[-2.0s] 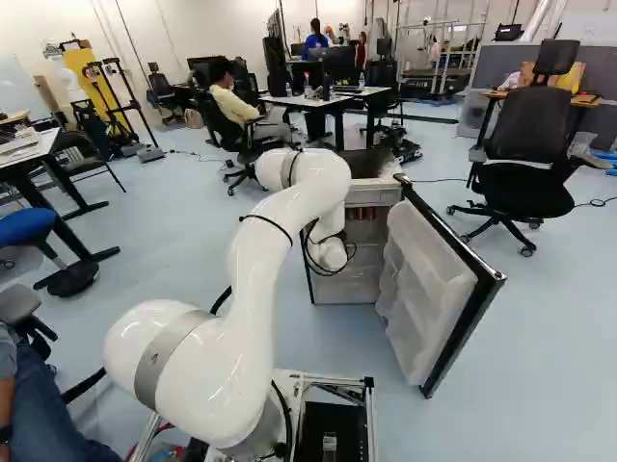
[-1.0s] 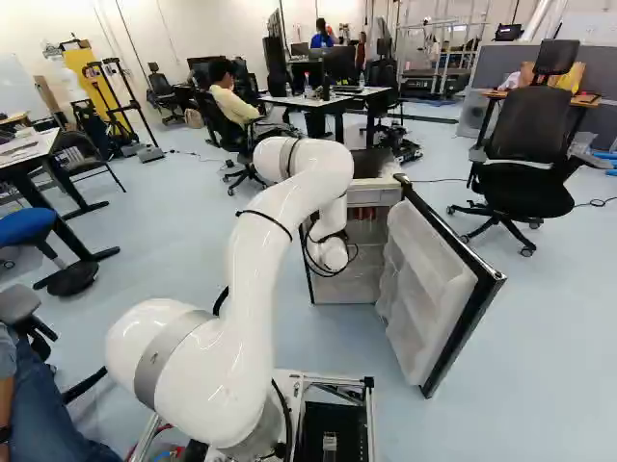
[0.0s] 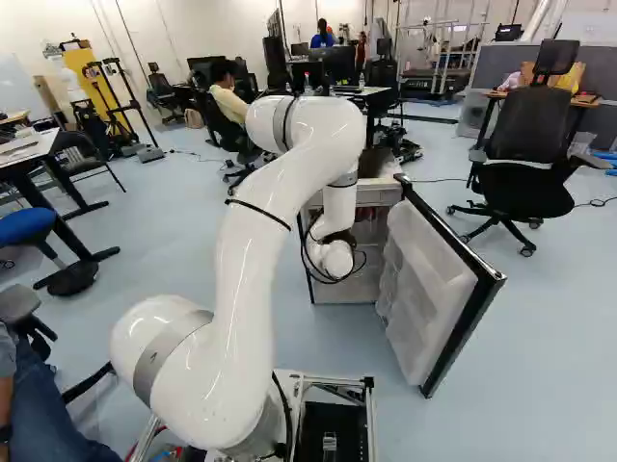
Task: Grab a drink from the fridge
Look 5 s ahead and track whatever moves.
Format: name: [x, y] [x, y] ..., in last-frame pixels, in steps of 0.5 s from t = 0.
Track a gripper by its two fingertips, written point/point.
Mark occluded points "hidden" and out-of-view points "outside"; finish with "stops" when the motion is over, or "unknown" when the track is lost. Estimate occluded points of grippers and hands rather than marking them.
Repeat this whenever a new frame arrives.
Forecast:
red soda can: hidden hidden hidden hidden hidden hidden hidden hidden [336, 211] [337, 203] [338, 194]
robot gripper: [332, 235]/[349, 235] [331, 235]/[348, 235] [330, 233]/[348, 233] [329, 230]/[347, 230] [329, 228]/[347, 228] [328, 225]/[347, 225] [326, 221]/[346, 221] [326, 216]/[346, 216] [326, 210]/[347, 210] [326, 202]/[348, 202] [327, 192]/[349, 192]

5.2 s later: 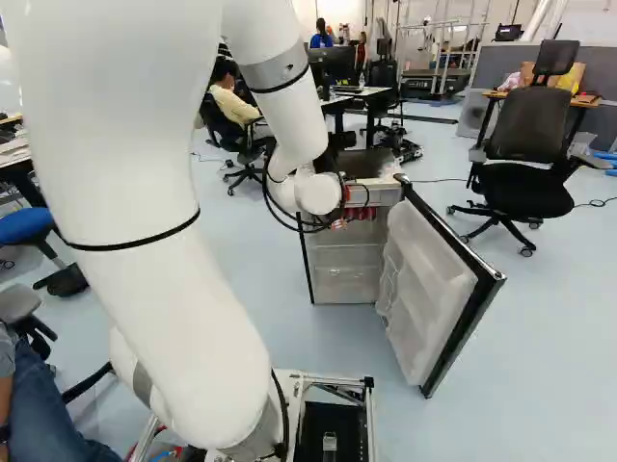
red soda can: [338, 190] hidden hidden hidden hidden [334, 166] stops
robot gripper: [328, 189]/[349, 189] [328, 181]/[349, 181] [329, 174]/[348, 174] [328, 168]/[347, 168] [326, 166]/[344, 166] [325, 166]/[343, 166] [322, 165]/[346, 165] [317, 165]/[348, 165] [313, 165]/[351, 165] [311, 167]/[352, 167] [313, 171]/[358, 171]

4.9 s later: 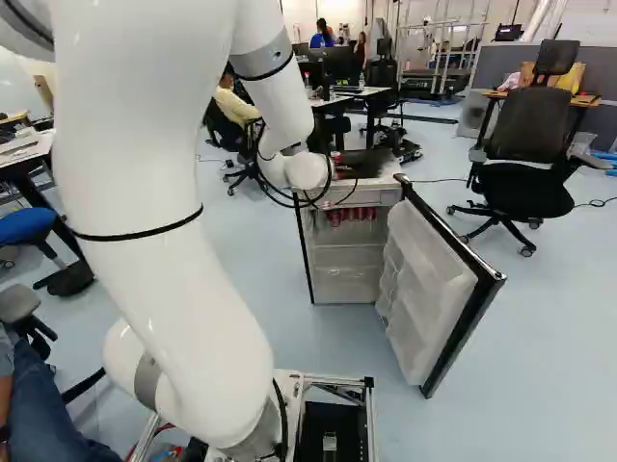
robot gripper: [310, 170]/[355, 170] [326, 174]/[370, 175] [345, 175]/[389, 177] [365, 176]/[407, 179] [386, 178]/[427, 182] [407, 180]/[445, 186] [429, 181]/[465, 188] [451, 179]/[487, 188] [458, 185]/[498, 197] [461, 193]/[505, 208] [458, 201]/[509, 221]

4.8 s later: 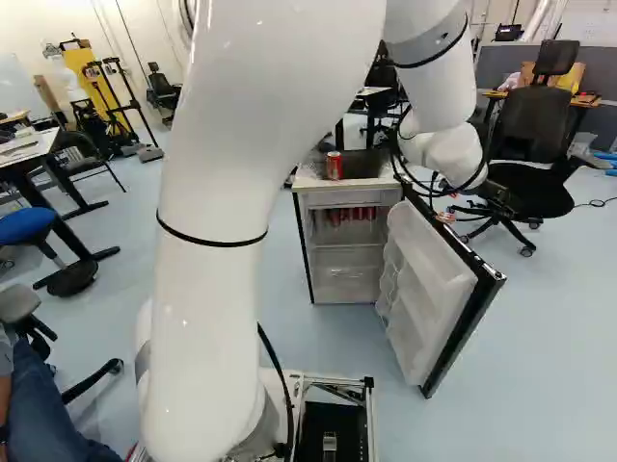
black mini fridge door with white lining: [434, 287] [434, 287] [434, 287] [434, 287] [431, 287] [415, 289] [398, 290] [382, 291] [373, 288] [368, 286] [365, 282]
robot gripper: [463, 197]/[510, 215] [453, 205]/[504, 228] [449, 209]/[498, 235] [447, 211]/[496, 238] [442, 216]/[491, 244] [431, 222]/[483, 252] [417, 229]/[472, 258] [403, 237]/[461, 265] [389, 244]/[452, 270] [376, 249]/[441, 270] [367, 253]/[429, 268]

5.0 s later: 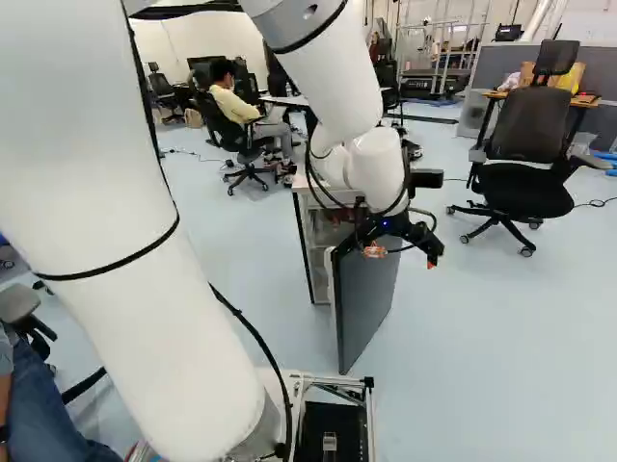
black mini fridge door with white lining: [365, 282] [362, 278] [362, 276] [361, 275] [361, 274] [359, 272] [357, 269] [355, 266] [353, 262] [352, 260] [351, 256]
robot gripper: [367, 253]/[429, 268] [366, 257]/[423, 259] [366, 255]/[418, 245] [365, 254]/[412, 237] [363, 252]/[406, 228] [358, 247]/[398, 223] [353, 242]/[391, 218] [349, 238]/[387, 214] [345, 234]/[382, 211] [340, 231]/[377, 211] [333, 228]/[372, 212]

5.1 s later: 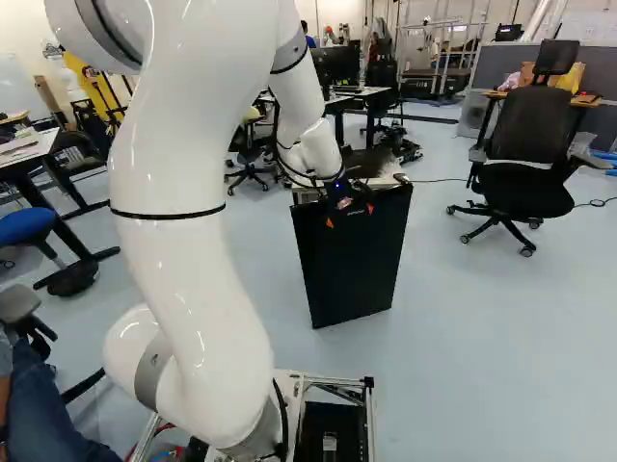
robot gripper: [332, 227]/[371, 213] [326, 224]/[365, 213] [320, 221]/[360, 214] [319, 219]/[359, 212] [319, 216]/[358, 209] [319, 212]/[358, 205] [318, 213]/[358, 207] [316, 218]/[358, 213] [314, 207]/[358, 203] [312, 186]/[355, 182] [310, 168]/[352, 166]

